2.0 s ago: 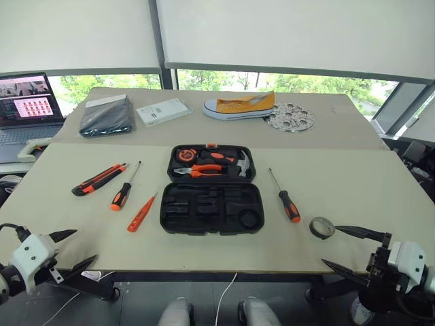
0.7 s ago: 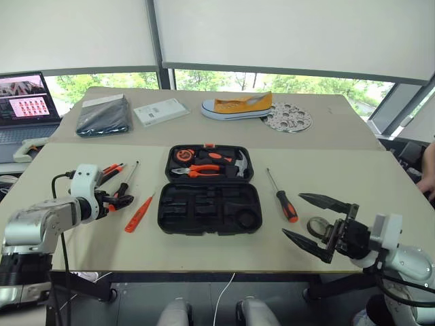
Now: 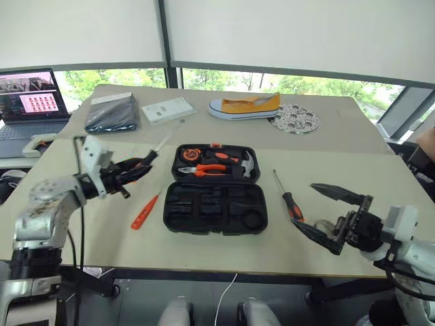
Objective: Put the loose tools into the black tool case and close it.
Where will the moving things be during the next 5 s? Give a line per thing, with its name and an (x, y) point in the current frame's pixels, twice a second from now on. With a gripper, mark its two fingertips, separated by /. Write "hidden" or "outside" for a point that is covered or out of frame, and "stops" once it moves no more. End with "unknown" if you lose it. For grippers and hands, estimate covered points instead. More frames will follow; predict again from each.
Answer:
black tool case: (215, 190) (211, 190) (213, 189) (213, 189) (213, 189) (213, 189) (212, 190) (213, 190) (209, 190) (205, 190) (205, 190)
black and orange flathead screwdriver: (150, 157) (200, 191) (200, 188) (201, 189) (202, 189) (202, 191) (202, 192) (202, 192) (199, 192) (194, 192) (195, 192)
black and orange Phillips screwdriver: (290, 200) (285, 199) (288, 199) (288, 199) (288, 199) (288, 199) (286, 198) (287, 199) (281, 189) (265, 153) (246, 174)
orange voltage tester pen: (145, 212) (141, 213) (143, 212) (144, 211) (144, 211) (144, 212) (143, 214) (143, 214) (139, 215) (135, 217) (135, 216)
orange and black utility knife: (105, 177) (98, 179) (102, 177) (102, 177) (102, 177) (102, 178) (101, 180) (100, 180) (96, 181) (89, 184) (90, 183)
roll of black tape: (325, 230) (321, 228) (323, 228) (323, 228) (323, 228) (322, 228) (321, 226) (323, 228) hidden (314, 222) (315, 224)
left gripper: (143, 160)/(152, 166) (185, 188)/(187, 193) (190, 180)/(191, 186) (199, 178)/(200, 183) (210, 185)/(210, 190) (206, 190)/(208, 200) (165, 196)/(169, 228) (170, 196)/(174, 231) (170, 191)/(176, 224) (156, 180)/(171, 208) (147, 188)/(163, 215)
right gripper: (310, 185)/(290, 218) (317, 181)/(296, 214) (315, 189)/(296, 222) (315, 194)/(297, 226) (319, 195)/(300, 225) (336, 208)/(313, 233) (362, 240)/(333, 253) (306, 201)/(285, 214) (289, 187)/(277, 201) (277, 158)/(268, 167) (258, 173)/(253, 183)

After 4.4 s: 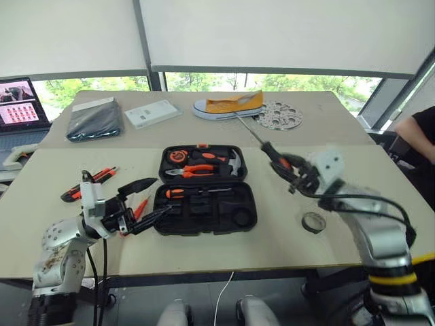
black and orange Phillips screwdriver: (268, 149) (250, 169) (231, 190) (222, 198) stops
orange voltage tester pen: (135, 217) (135, 216) (136, 216) (136, 215) (135, 216) (135, 216) (136, 216) (133, 218) (149, 214) (170, 208) (184, 211)
left gripper: (158, 179)/(173, 206) (149, 187)/(165, 214) (140, 195)/(157, 221) (135, 198)/(153, 221) (126, 197)/(146, 218) (99, 197)/(123, 216) (34, 235)/(63, 240) (97, 215)/(122, 221) (136, 206)/(152, 214) (160, 203)/(165, 213) (177, 206)/(177, 215)
right gripper: (281, 155)/(271, 164) (262, 170)/(256, 180) (242, 185)/(242, 195) (226, 190)/(227, 198) (217, 191)/(217, 196) (220, 181)/(221, 185) (273, 192)/(261, 215) (277, 185)/(264, 218) (279, 179)/(266, 213) (285, 175)/(271, 209) (285, 188)/(273, 223)

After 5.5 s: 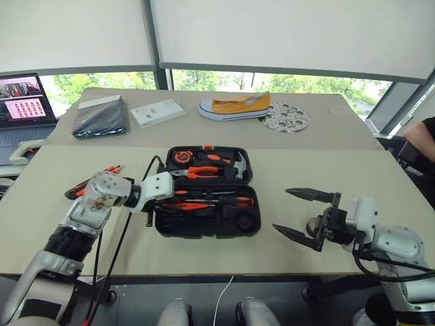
roll of black tape: (317, 228) (315, 226) (315, 226) (315, 226) (313, 225) (311, 225) (309, 224) hidden hidden (311, 227) (312, 228)
left gripper: (182, 200)/(182, 211) (178, 200)/(181, 212) (181, 202)/(183, 210) (184, 203)/(185, 208) (184, 204)/(184, 208) (183, 199)/(182, 203) (156, 196)/(162, 207) (51, 228)/(78, 232) (54, 183)/(79, 191) (84, 180)/(105, 184) (87, 185)/(100, 187)
right gripper: (285, 190)/(272, 224) (280, 191)/(267, 225) (276, 191)/(264, 225) (273, 192)/(261, 225) (270, 194)/(258, 227) (268, 195)/(257, 228) (265, 189)/(255, 222) (265, 189)/(252, 222) (268, 191)/(255, 223) stops

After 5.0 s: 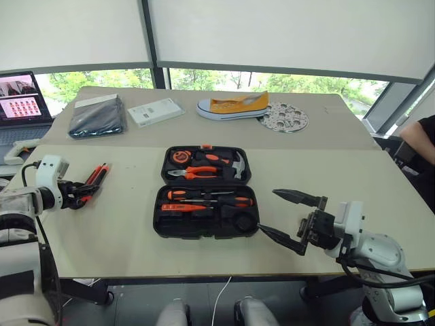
orange and black utility knife: (93, 183) (166, 204) (196, 216) (197, 220) (200, 221) stops
left gripper: (87, 185)/(100, 187) (158, 200)/(164, 214) (185, 210)/(189, 227) (187, 213)/(190, 229) (196, 209)/(202, 235) (202, 213)/(199, 217) (202, 214)/(201, 218) (212, 213)/(211, 217) (208, 217)/(207, 222) (201, 222)/(200, 226) (189, 203)/(188, 219)
right gripper: (272, 191)/(257, 224) (282, 201)/(272, 237) (288, 198)/(278, 235) (289, 191)/(276, 228) (286, 187)/(274, 223) (282, 185)/(270, 220) (282, 190)/(270, 225) (282, 189)/(269, 224) (279, 192)/(267, 226) (278, 195)/(266, 229) (319, 206)/(301, 234)

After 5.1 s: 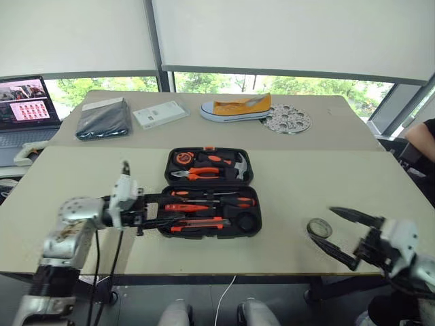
black tool case: (209, 194) (204, 193) (209, 194) (209, 194) (207, 194) (207, 194) (207, 194) (205, 193) (209, 194) (222, 199) (232, 203)
black and orange flathead screwdriver: (198, 195) (193, 195) (198, 195) (197, 195) (196, 195) (195, 195) (195, 195) (194, 195) (197, 196) (210, 200) (219, 204)
black and orange Phillips screwdriver: (225, 202) (220, 201) (225, 202) (224, 202) (223, 202) (222, 202) (222, 202) (222, 201) (225, 203) (239, 208) (248, 213)
orange voltage tester pen: (188, 208) (183, 208) (188, 209) (187, 209) (186, 209) (185, 209) (185, 209) (184, 208) (187, 210) (200, 215) (209, 218)
orange and black utility knife: (198, 224) (194, 223) (199, 225) (198, 225) (197, 225) (196, 225) (196, 225) (196, 224) (198, 227) (211, 232) (220, 236)
roll of black tape: (319, 229) (313, 224) (319, 230) (298, 226) (270, 222) (249, 216) (247, 221) (243, 221) (248, 224) (262, 231) (272, 236)
left gripper: (186, 198)/(186, 217) (160, 210)/(161, 247) (188, 222)/(186, 264) (185, 224)/(186, 265) (179, 227)/(184, 267) (175, 230)/(183, 266) (173, 213)/(179, 245) (133, 183)/(145, 192) (156, 187)/(157, 189) (178, 191)/(178, 196) (184, 189)/(187, 194)
right gripper: (329, 209)/(309, 236) (364, 244)/(340, 265) (320, 217)/(305, 242) (297, 220)/(284, 241) (270, 220)/(257, 235) (249, 217)/(237, 228) (245, 206)/(240, 234) (271, 175)/(262, 187) (251, 183)/(251, 186) (267, 194)/(267, 198) (279, 198)/(280, 202)

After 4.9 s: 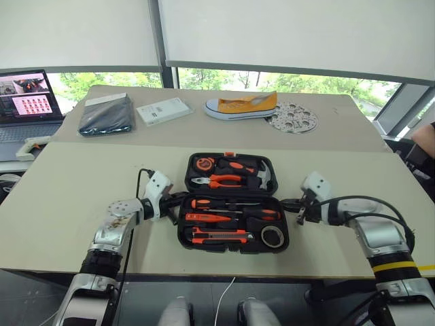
black tool case: (232, 203) (228, 202) (228, 202) (227, 201) (230, 186) (233, 209) (232, 221) (231, 221) (230, 206) (231, 197) (227, 197)
black and orange flathead screwdriver: (220, 204) (215, 203) (215, 204) (214, 203) (216, 195) hidden hidden hidden hidden hidden hidden
black and orange Phillips screwdriver: (249, 213) (244, 211) (246, 213) (244, 211) (245, 204) hidden hidden hidden hidden hidden hidden
orange voltage tester pen: (209, 218) (206, 217) (205, 219) (204, 217) (207, 209) (207, 215) hidden hidden hidden hidden hidden
orange and black utility knife: (221, 236) (217, 234) (217, 237) (216, 235) (218, 227) (219, 233) hidden hidden hidden hidden hidden
roll of black tape: (273, 237) (267, 234) (269, 236) (267, 234) (268, 225) (270, 233) hidden hidden hidden hidden hidden
left gripper: (190, 194)/(190, 198) (160, 170)/(176, 175) (186, 170)/(186, 175) (183, 168)/(183, 174) (180, 155)/(181, 160) (176, 186)/(177, 193) (148, 184)/(155, 194) (188, 181)/(188, 184) (173, 184)/(173, 188) (179, 178)/(179, 181) (216, 190)/(217, 192)
right gripper: (279, 202)/(280, 206) (280, 185)/(279, 188) (260, 176)/(260, 180) (265, 175)/(265, 179) (274, 166)/(274, 171) (293, 193)/(289, 201) (324, 215)/(314, 226) (274, 261)/(273, 264) (284, 225)/(283, 227) (290, 208)/(289, 210) (262, 217)/(262, 220)

